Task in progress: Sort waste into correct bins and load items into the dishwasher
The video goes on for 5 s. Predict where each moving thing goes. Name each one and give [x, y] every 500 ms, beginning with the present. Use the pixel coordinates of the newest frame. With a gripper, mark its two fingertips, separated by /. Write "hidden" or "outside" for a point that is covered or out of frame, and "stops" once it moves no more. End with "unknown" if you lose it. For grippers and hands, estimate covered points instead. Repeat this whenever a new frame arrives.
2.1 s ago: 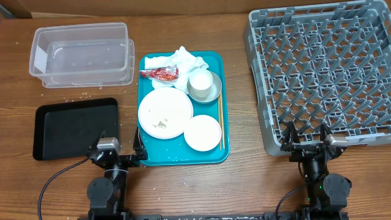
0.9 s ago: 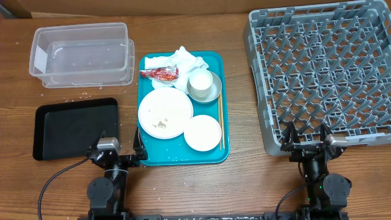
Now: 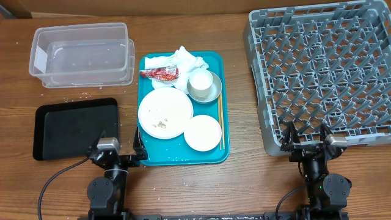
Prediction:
red snack wrapper: [160, 73] [160, 73] [160, 73] [160, 73] [160, 73] [160, 73] [160, 73] [160, 73] [160, 74] [161, 68] [129, 40]
robot's left gripper: [105, 131]/[137, 128] [109, 129]/[140, 127] [116, 119]/[140, 127] [96, 85]/[136, 91] [134, 40]/[165, 42] [145, 58]/[177, 64] [162, 74]/[184, 78] [166, 76]/[180, 79] [172, 77]/[174, 77] [173, 68]/[173, 68] [151, 19]/[151, 19]

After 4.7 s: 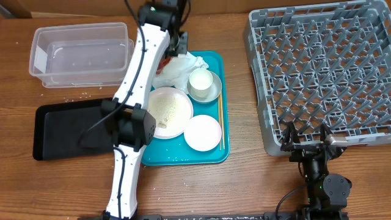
red snack wrapper: [161, 63] [108, 25] [86, 42] [100, 53] stops
crumpled white napkin: [185, 67] [185, 67] [185, 67] [185, 67] [185, 67] [185, 67] [184, 67] [180, 62] [161, 34] [118, 32] [73, 45]
robot's left gripper: [173, 52]/[173, 52] [112, 6]/[112, 6] [69, 23]/[86, 9] [94, 19]/[115, 4] [167, 33]/[189, 32] [162, 60]/[181, 62] [169, 61]/[179, 63] [174, 63]/[175, 63] [167, 29]/[167, 29] [71, 19]/[71, 19] [76, 30]/[76, 30]

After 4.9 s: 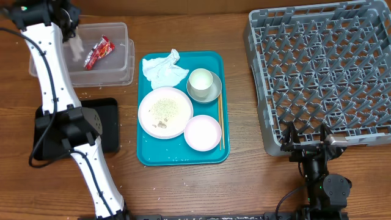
crumpled white napkin: [71, 43] [83, 54] [90, 61] stops
crumpled white napkin: [164, 70] [164, 70] [164, 70] [164, 70] [164, 70] [164, 71] [144, 50] [107, 37] [85, 53] [82, 57] [82, 57]
robot's left gripper: [73, 26]/[74, 26] [77, 45]/[81, 39] [90, 32]/[103, 13] [157, 41]/[178, 38] [158, 65]/[176, 66] [164, 71]/[171, 72] [152, 20]/[152, 20] [83, 22]/[88, 18] [79, 38]/[91, 25] [38, 43]/[64, 11] [5, 54]/[35, 23]
robot's right gripper: [290, 122]/[321, 124] [290, 122]/[321, 124] [290, 122]/[321, 124] [290, 122]/[321, 124] [290, 122]/[321, 124] [290, 122]/[321, 124] [290, 122]/[321, 124] [290, 122]/[321, 124] [290, 122]/[321, 124] [290, 122]/[321, 124] [294, 119]/[325, 116]

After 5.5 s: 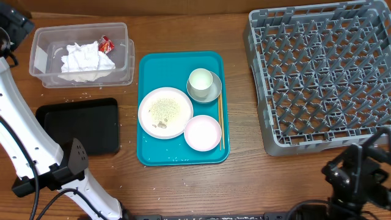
white cup: [200, 82] [200, 82] [200, 82] [200, 82] [200, 82] [200, 82] [200, 82] [200, 82] [217, 75] [258, 59] [300, 42]
robot's left gripper: outside/[17, 25] outside outside stops
robot's right gripper: [359, 143]/[390, 127] [321, 34]/[366, 16] [238, 5]/outside [181, 42]/[214, 39] [179, 71]/[207, 65] [183, 81]/[199, 77] [185, 84]/[195, 81] [190, 89]/[196, 87] [194, 76]/[194, 76] [272, 14]/[272, 14] [312, 27]/[312, 27]

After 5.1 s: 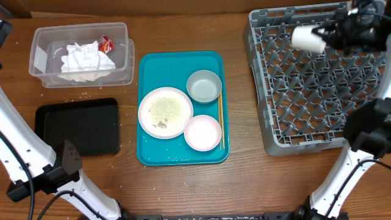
white cup: [308, 39] [305, 54] [302, 65] [300, 66] [299, 67] [302, 69] [305, 73] [309, 76] [310, 79] stops
robot's right gripper: [311, 33]/[311, 33] [303, 57]/[303, 57] [308, 57]/[308, 57] [307, 60]/[307, 60] [306, 57]/[306, 58] [309, 61]/[309, 63] [345, 64]/[346, 68] [318, 56]/[319, 57] [304, 74]/[304, 74] [323, 83]/[323, 83] [313, 58]/[319, 61]

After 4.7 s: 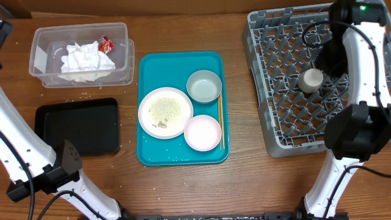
grey bowl: [204, 86] [204, 86] [204, 86] [204, 86] [204, 86] [204, 86] [204, 86] [204, 86] [208, 82] [213, 76] [298, 29]
robot's right gripper: [333, 76]/[333, 76] [314, 62]/[314, 62] [311, 72]/[311, 72] [314, 72]/[314, 72] [322, 66]/[322, 66] [256, 29]/[276, 41] [186, 63]/[214, 64] [175, 83]/[198, 83] [186, 89]/[189, 89] [198, 71]/[198, 71] [296, 13]/[296, 13]

